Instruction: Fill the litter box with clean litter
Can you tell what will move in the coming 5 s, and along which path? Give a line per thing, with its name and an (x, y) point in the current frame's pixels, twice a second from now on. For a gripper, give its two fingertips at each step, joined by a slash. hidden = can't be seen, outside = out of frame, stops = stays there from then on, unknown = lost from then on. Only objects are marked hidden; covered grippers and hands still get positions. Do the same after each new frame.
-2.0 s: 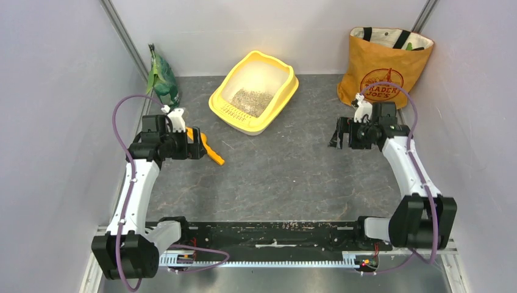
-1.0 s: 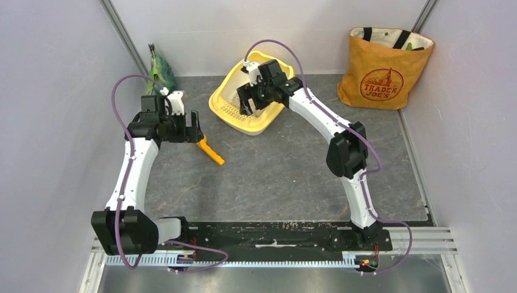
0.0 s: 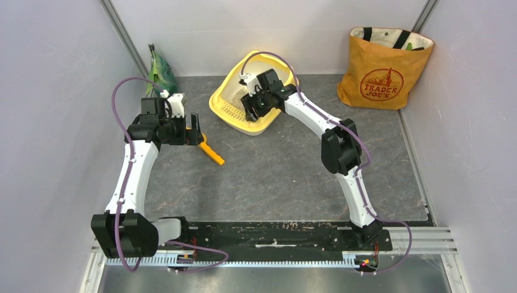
yellow litter box: (254, 92) (255, 98) (270, 123) (288, 143) stops
green litter bag: (163, 81) (163, 81) (163, 81) (163, 81) (163, 81) (163, 81) (163, 81) (161, 93) (169, 121) (205, 136) (198, 141)
orange scoop: (204, 145) (204, 145) (204, 145) (204, 145) (204, 145) (204, 145) (204, 145) (204, 145) (213, 149) (230, 156) (235, 161)
black bag clip: (152, 50) (152, 50) (152, 50) (152, 50) (152, 50) hidden hidden hidden (169, 91) (218, 106) (215, 114)
robot's left gripper: (182, 138)/(203, 138) (182, 138)/(202, 138) (182, 138)/(203, 138) (184, 138)/(204, 138) (144, 85)/(167, 79) (144, 67)/(163, 61) (157, 69)/(163, 68) (152, 80)/(152, 80) (159, 120)/(159, 120) (199, 124)/(199, 124) (188, 130)/(188, 130)
robot's right gripper: (248, 119)/(256, 112) (257, 127)/(262, 120) (285, 153)/(288, 146) (305, 173)/(308, 166) (295, 157)/(305, 144) (290, 150)/(302, 139) (287, 144)/(300, 133) (285, 140)/(298, 130) (282, 136)/(295, 127) (282, 135)/(295, 126) (277, 134)/(289, 124)

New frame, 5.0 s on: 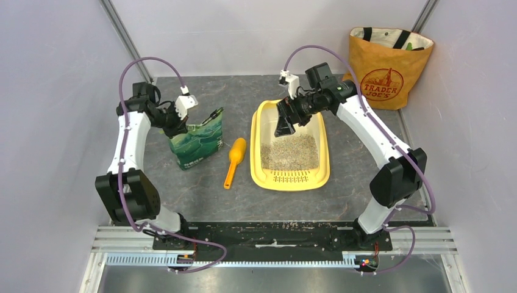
black bag clip: (215, 114) (208, 116) (208, 116) (208, 116) (207, 117) (205, 121) stops
robot's left gripper: (187, 130)/(187, 130) (180, 119)/(187, 133) (172, 115)/(180, 128) (173, 116)/(181, 129) (173, 117)/(181, 130) (173, 117)/(181, 130) (173, 119)/(181, 131) (174, 122)/(180, 132) (175, 126)/(178, 130) stops
robot's right gripper: (276, 134)/(287, 124) (267, 127)/(273, 110) (220, 126)/(219, 104) (209, 121)/(205, 100) (207, 125)/(203, 111) (208, 125)/(205, 116) (207, 123)/(205, 116) (205, 123)/(203, 117) (205, 123)/(203, 117) (205, 124)/(202, 114) (203, 119)/(203, 119)

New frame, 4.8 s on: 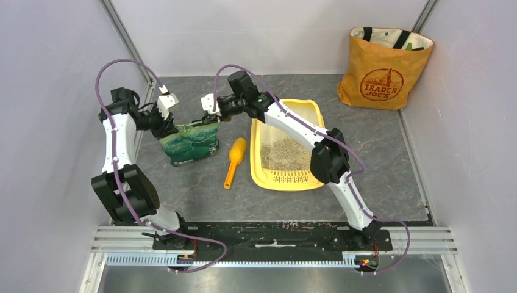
black bag clip: (202, 121) (223, 117) (305, 108) (360, 140) (357, 149) (354, 151) (354, 151) (354, 151) (354, 151) hidden (354, 151)
robot's left gripper: (176, 127)/(178, 130) (176, 128)/(178, 130) (173, 120)/(183, 134) (182, 103)/(196, 118) (175, 104)/(190, 118) (172, 105)/(187, 118) (151, 96)/(168, 105) (144, 125)/(160, 115) (154, 132)/(166, 117) (160, 114)/(168, 103) (169, 110)/(169, 110)
robot's right gripper: (203, 120)/(203, 119) (202, 110)/(202, 110) (294, 53)/(294, 53) (363, 133)/(363, 133) (360, 141)/(360, 141) (346, 147)/(362, 146) (340, 106)/(360, 104) (278, 84)/(294, 78) (241, 96)/(254, 89) (224, 102)/(236, 96) (210, 114)/(218, 105)

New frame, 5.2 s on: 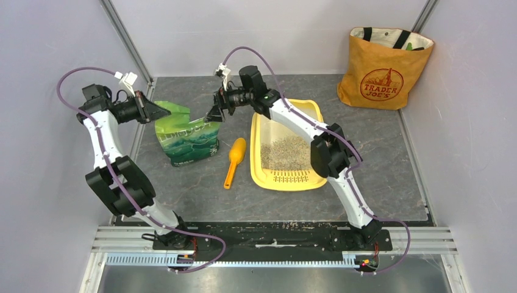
robot's left gripper: (170, 112)/(170, 112) (172, 114)/(172, 114) (169, 112)/(170, 114) (166, 100)/(176, 112) (173, 91)/(182, 106) (177, 109)/(186, 121) (181, 115)/(181, 115) (180, 117)/(180, 117) (181, 117)/(181, 117) (177, 115)/(179, 121) (176, 111)/(180, 126)
robot's right gripper: (205, 120)/(212, 110) (202, 125)/(206, 113) (202, 125)/(202, 125) (202, 124)/(202, 124) (202, 123)/(202, 123) (201, 122)/(201, 122) (202, 122)/(202, 122) (194, 114)/(197, 94) (188, 131)/(188, 113) (187, 122)/(187, 122) (186, 122)/(186, 122)

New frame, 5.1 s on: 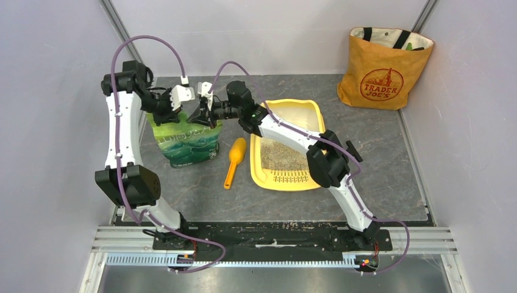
robot's left gripper: (180, 120)/(180, 120) (178, 124)/(178, 124) (180, 134)/(180, 134) stops
robot's right gripper: (187, 121)/(187, 121) (201, 128)/(203, 109) (200, 135)/(202, 118) (200, 118)/(203, 107) (199, 129)/(200, 125) (202, 133)/(203, 125) (203, 135)/(204, 127) (213, 133)/(214, 125) (209, 125)/(209, 119) (213, 132)/(213, 127) (212, 134)/(211, 128)

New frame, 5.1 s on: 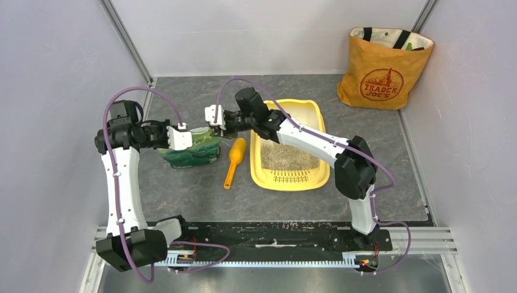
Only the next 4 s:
robot's right gripper: (211, 135)/(210, 128) (210, 134)/(210, 134) (209, 143)/(209, 143) (210, 145)/(210, 145) (211, 134)/(211, 126) (210, 128)/(211, 121) (211, 139)/(212, 129) (214, 139)/(219, 129) (215, 137)/(215, 137)

